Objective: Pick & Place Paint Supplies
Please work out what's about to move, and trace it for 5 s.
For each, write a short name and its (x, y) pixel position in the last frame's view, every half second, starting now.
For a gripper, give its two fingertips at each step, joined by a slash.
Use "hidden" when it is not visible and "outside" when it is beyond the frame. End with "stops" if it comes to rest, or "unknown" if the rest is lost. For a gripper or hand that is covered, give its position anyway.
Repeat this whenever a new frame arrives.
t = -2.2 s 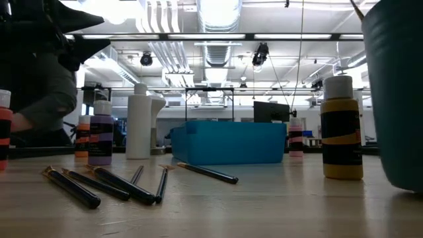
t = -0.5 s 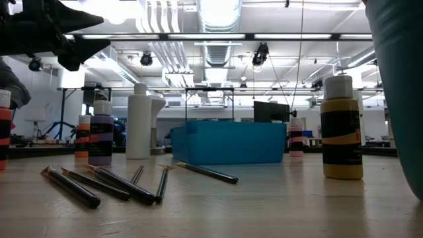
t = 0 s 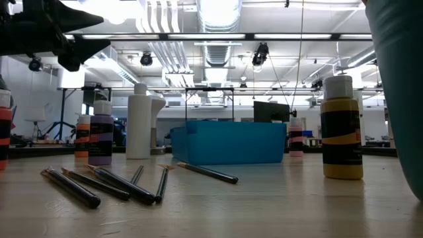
robot's left gripper: (113, 49)/(107, 29) (113, 41)/(99, 19) (122, 31)/(103, 11) (123, 58)/(94, 37) (117, 87)/(80, 72) (123, 104)/(77, 102) (130, 124)/(82, 128) (130, 139)/(76, 148) (128, 153)/(70, 165) (128, 162)/(69, 176) (121, 165)/(79, 176)
robot's right gripper: outside outside outside (336, 12)/(338, 14) (340, 29)/(344, 30) (338, 28)/(341, 28) stops

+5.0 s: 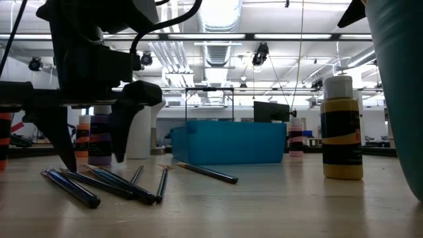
thick black paintbrush: (123, 184) (123, 184) (123, 184) (122, 183) (121, 183) (116, 185) (112, 188) (113, 188) (117, 188) (132, 159) (161, 88)
medium black paintbrush: (98, 184) (98, 184) (98, 184) (98, 184) (97, 184) (93, 185) (89, 185) stops
robot's left gripper: (121, 165)/(79, 176) (114, 167)/(83, 175) (106, 170)/(83, 175) (103, 165)/(91, 168) (93, 166)/(89, 167) (104, 164)/(87, 167) (119, 161)/(100, 166) (115, 168)/(95, 173) (112, 173)/(99, 176) (108, 172)/(106, 172) (128, 100)/(128, 100)
robot's right gripper: (338, 27)/(340, 27) (338, 27)/(340, 27) (338, 27)/(340, 27) (338, 27)/(340, 27) (338, 27)/(340, 27) (338, 27)/(340, 27) (338, 27)/(339, 27) (337, 27)/(339, 27) (337, 27)/(339, 27) (337, 27)/(338, 27) (320, 17)/(321, 19)

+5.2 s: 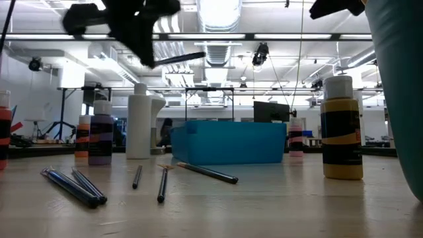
thick black paintbrush: (173, 59) (209, 40) (245, 21) (274, 6) (273, 8) (271, 10) (273, 8) (281, 8) hidden hidden hidden
robot's left gripper: (155, 67)/(154, 67) (203, 28)/(203, 28) outside outside outside outside outside outside outside outside (173, 13)/(176, 9)
robot's right gripper: (311, 15)/(311, 18) outside outside outside outside outside outside outside outside outside outside

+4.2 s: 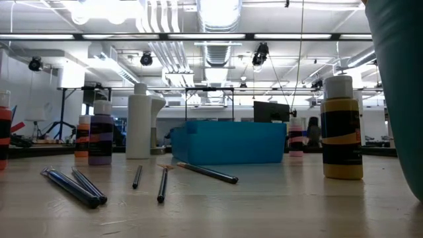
robot's left gripper: outside (176, 3)/(180, 1) (176, 25)/(179, 20) (182, 27)/(183, 21) (182, 28)/(183, 22) (183, 24)/(184, 18) stops

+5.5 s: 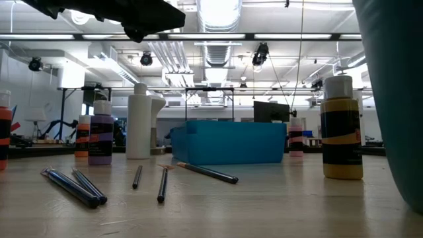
robot's left gripper: (183, 22)/(184, 16) (183, 22)/(184, 16) (182, 18)/(183, 13) (182, 19)/(183, 14) (183, 22)/(184, 16) (181, 40)/(181, 37) (178, 38)/(177, 35) (178, 36)/(178, 32) (179, 33)/(179, 28) (182, 26)/(182, 20) (182, 25)/(182, 18)
robot's right gripper: outside outside outside outside outside/(398, 4) outside/(405, 8) outside/(417, 20) (410, 3)/(412, 24) outside outside outside

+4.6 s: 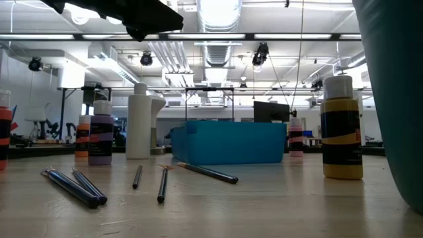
green paint bottle: hidden hidden (386, 123) (386, 120) (385, 116) (384, 96) hidden hidden (370, 26) (337, 28) (304, 29)
robot's left gripper: (182, 26)/(182, 20) (182, 25)/(182, 18) (182, 25)/(182, 19) (182, 25)/(182, 19) (182, 27)/(182, 21) (182, 27)/(181, 22) (187, 30)/(185, 26) (229, 15)/(226, 9) (245, 12)/(240, 5) (250, 2)/outside (249, 5)/outside
robot's right gripper: outside outside (396, 121)/(402, 126) (365, 118)/(376, 122) (360, 114)/(367, 116) (361, 93)/(366, 94) (371, 49)/(372, 55) (381, 39)/(376, 47) (370, 31)/(363, 39) (331, 29)/(325, 35) (295, 46)/(290, 49)

